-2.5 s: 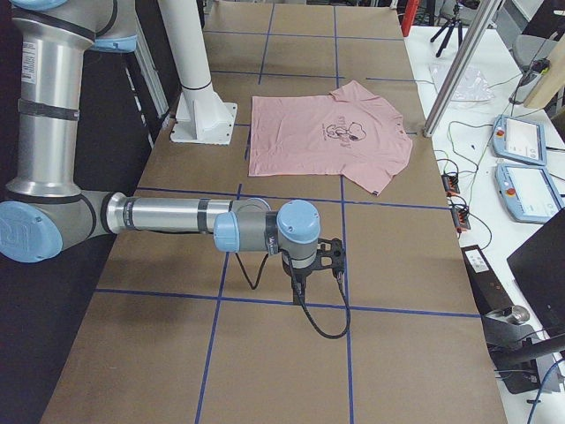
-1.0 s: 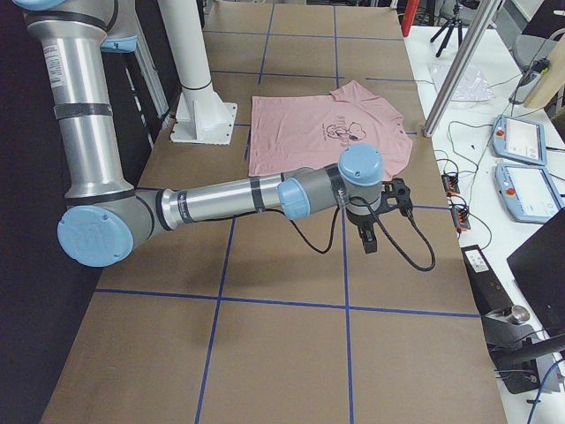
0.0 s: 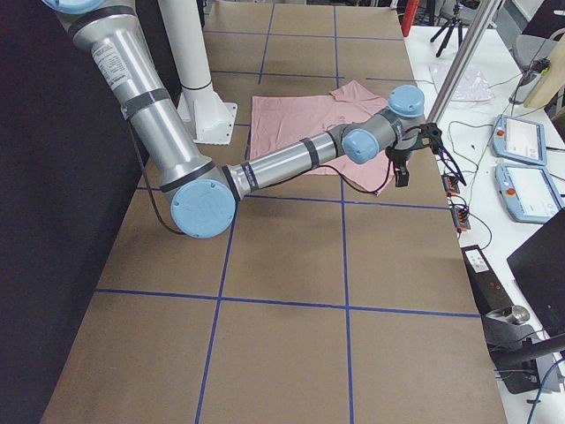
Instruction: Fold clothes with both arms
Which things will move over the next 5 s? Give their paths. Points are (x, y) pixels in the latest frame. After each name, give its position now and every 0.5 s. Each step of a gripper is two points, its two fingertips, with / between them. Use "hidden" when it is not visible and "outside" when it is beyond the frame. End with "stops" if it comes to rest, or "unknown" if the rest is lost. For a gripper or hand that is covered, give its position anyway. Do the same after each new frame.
robot's right gripper: (392, 163)/(399, 187) (392, 163)/(395, 183) (381, 171)/(382, 185) (377, 183)/(377, 196) (379, 186)/(379, 197) (379, 188)/(379, 198) (378, 187)/(378, 197) (377, 190)/(377, 195) (376, 181)/(376, 182) (372, 153)/(372, 153) (371, 140)/(371, 144)

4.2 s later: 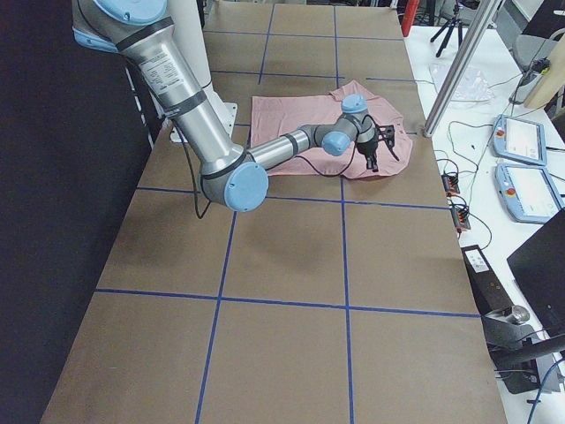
robot's left gripper: outside outside outside (359, 13)/(352, 20) (355, 44)/(352, 50) (354, 70)/(354, 75) (354, 79)/(355, 84) (353, 81)/(354, 86) (354, 84)/(354, 85) stops
robot's right gripper: (375, 168)/(375, 169) (371, 146)/(371, 147) (372, 133)/(371, 141) (383, 128)/(384, 143) (389, 161)/(395, 182) (386, 184)/(395, 208) stops

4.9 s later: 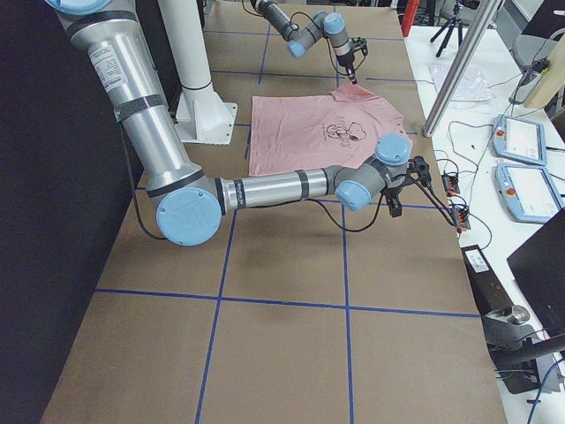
robot's left gripper: (354, 84)/(354, 84) (359, 94)/(359, 95) (358, 97)/(359, 102) (351, 85)/(352, 97) (325, 76)/(322, 85) (289, 82)/(287, 89) (259, 93)/(258, 100) (255, 95)/(256, 102) (256, 97)/(256, 103) stops
robot's right gripper: (385, 188)/(393, 212) (385, 187)/(393, 211) (386, 185)/(394, 209) (379, 168)/(384, 192) (335, 150)/(335, 172) (282, 148)/(278, 168) (265, 152)/(260, 169) stops

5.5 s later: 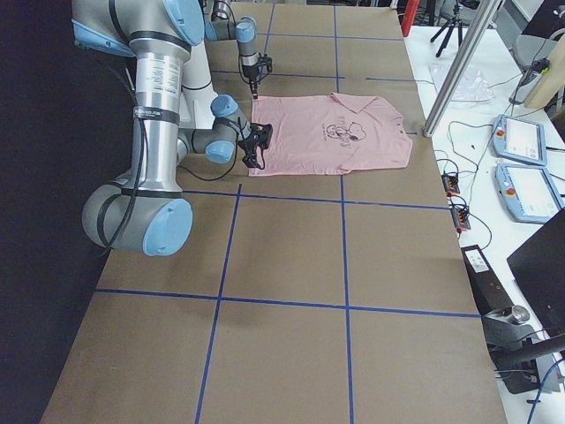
pink t-shirt: (328, 134) (328, 134) (328, 134) (328, 134) (328, 134) (328, 134) (327, 133) (326, 132) (325, 130) (321, 128) (317, 126)
robot's left gripper: (256, 101)/(256, 101) (257, 101)/(257, 101) (259, 100)/(259, 100) (260, 100)/(260, 100) (260, 100)/(260, 100) (260, 100)/(260, 100) (260, 100)/(260, 100) (261, 98)/(261, 98) (259, 85)/(259, 85) (254, 60)/(254, 60) (255, 44)/(255, 44)
robot's right gripper: (263, 151)/(259, 167) (261, 159)/(257, 173) (260, 164)/(257, 176) (256, 166)/(254, 176) (255, 168)/(252, 178) (254, 170)/(252, 178) (253, 173)/(252, 175) (253, 171)/(253, 171) (251, 159)/(251, 159) (243, 129)/(243, 130) (233, 99)/(233, 100)

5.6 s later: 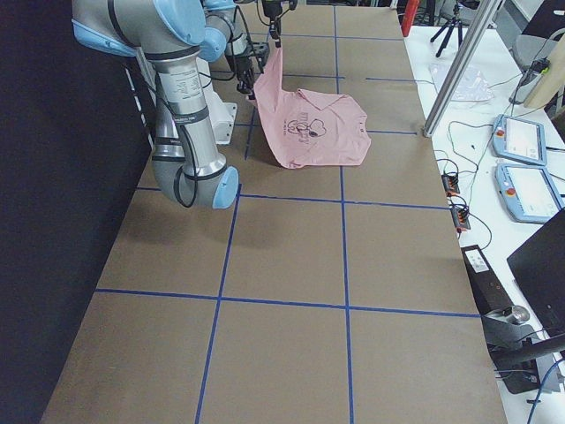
pink t-shirt: (312, 124) (318, 127) (325, 129) stops
robot's left gripper: (287, 51)/(287, 51) (314, 59)/(314, 59) (335, 67)/(335, 67) (354, 82)/(354, 83) (359, 71)/(356, 82) (338, 68)/(333, 78) (313, 83)/(310, 90) (307, 87)/(304, 94) (302, 90)/(299, 96) (299, 91)/(297, 97) (295, 94)/(295, 94)
robot's right gripper: (264, 102)/(263, 102) (305, 117)/(305, 118) (336, 132)/(336, 132) (366, 156)/(366, 157) (373, 151)/(373, 163) (366, 141)/(367, 158) stops

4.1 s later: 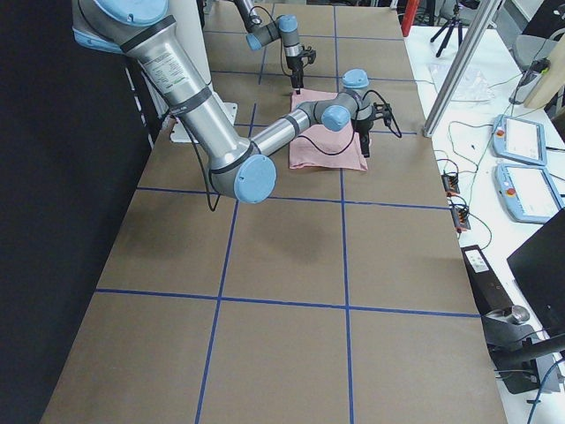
pink t-shirt: (328, 129) (327, 128) (325, 126) (323, 125) (333, 117) (343, 109) (352, 108) stops
robot's left gripper: (302, 90)/(299, 96) (299, 93)/(296, 97) (295, 94)/(295, 94) (299, 87)/(299, 88) (332, 79)/(332, 80) (368, 75)/(368, 75) (382, 73)/(382, 75) (380, 60)/(375, 70) stops
robot's right gripper: (366, 141)/(367, 157) (366, 141)/(367, 157) (366, 141)/(367, 157) (366, 141)/(367, 158) (365, 142)/(366, 158) (365, 142)/(366, 159) (364, 138)/(364, 155) (352, 125)/(349, 139) (342, 124)/(338, 135) stops

